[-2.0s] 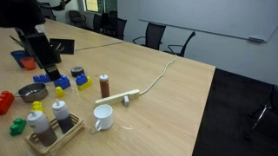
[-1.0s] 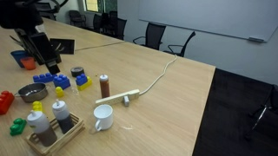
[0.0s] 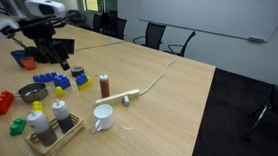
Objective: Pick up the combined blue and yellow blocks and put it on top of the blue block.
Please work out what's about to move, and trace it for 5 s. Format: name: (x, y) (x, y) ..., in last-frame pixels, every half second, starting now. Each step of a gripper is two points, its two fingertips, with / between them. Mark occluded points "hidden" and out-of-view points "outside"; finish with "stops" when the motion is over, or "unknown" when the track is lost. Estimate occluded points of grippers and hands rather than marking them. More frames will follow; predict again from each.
combined blue and yellow blocks: (83, 82) (83, 82) (83, 82) (83, 82) (83, 82) (83, 82) (83, 82) (83, 82) (85, 82) (82, 75) (74, 71)
gripper: (67, 69)/(55, 63) (73, 64)/(61, 60) (74, 63)/(62, 60) (70, 65)/(57, 61) (81, 69)/(68, 65) (85, 75)/(73, 71) (87, 80)/(75, 77) (87, 80)/(80, 78) (88, 80)/(84, 79) (86, 72)/(82, 71) (78, 67)/(74, 66)

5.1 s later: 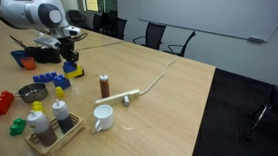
combined blue and yellow blocks: (72, 70) (68, 71) (64, 71) (61, 72) (63, 73) (65, 75) stops
gripper: (76, 67)/(72, 66) (71, 64)/(67, 63) (67, 66)/(63, 65) (65, 69)/(61, 67) (65, 71)/(62, 69) (67, 72)/(64, 70) (70, 72)/(66, 70) (67, 76)/(59, 72) (68, 75)/(59, 71) (71, 69)/(62, 65) (68, 68)/(58, 63)

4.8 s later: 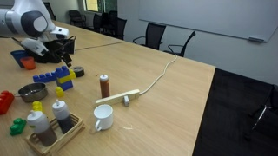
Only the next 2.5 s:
gripper: (70, 66)/(60, 61) (64, 73)/(54, 67) (55, 73)/(44, 66) (52, 82)/(41, 74) stops

